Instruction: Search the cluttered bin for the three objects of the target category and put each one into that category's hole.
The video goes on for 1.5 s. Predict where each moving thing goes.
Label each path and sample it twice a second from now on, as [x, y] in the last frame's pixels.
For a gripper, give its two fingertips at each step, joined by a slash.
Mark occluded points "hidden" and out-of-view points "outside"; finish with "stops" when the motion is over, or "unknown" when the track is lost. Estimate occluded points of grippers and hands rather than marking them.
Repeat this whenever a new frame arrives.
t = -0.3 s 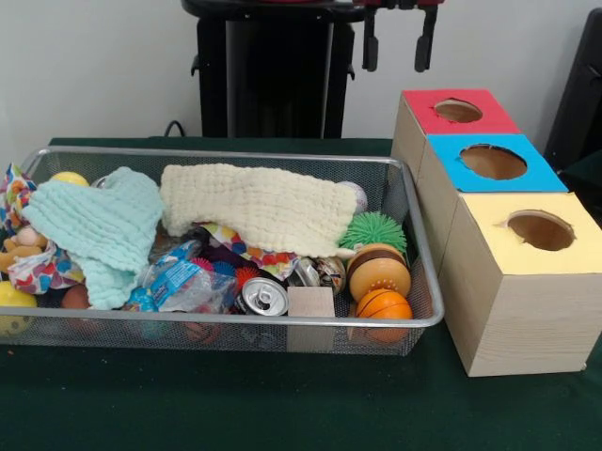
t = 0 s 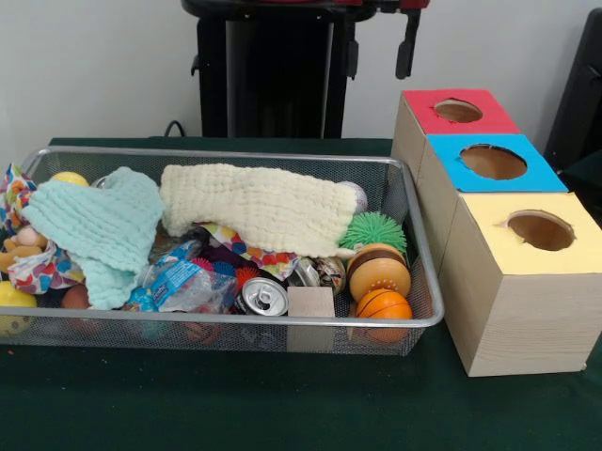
gripper: [391, 76]/[351, 74] [330, 99]/[291, 96] [253, 134]/[217, 129] [210, 159]/[176, 154]

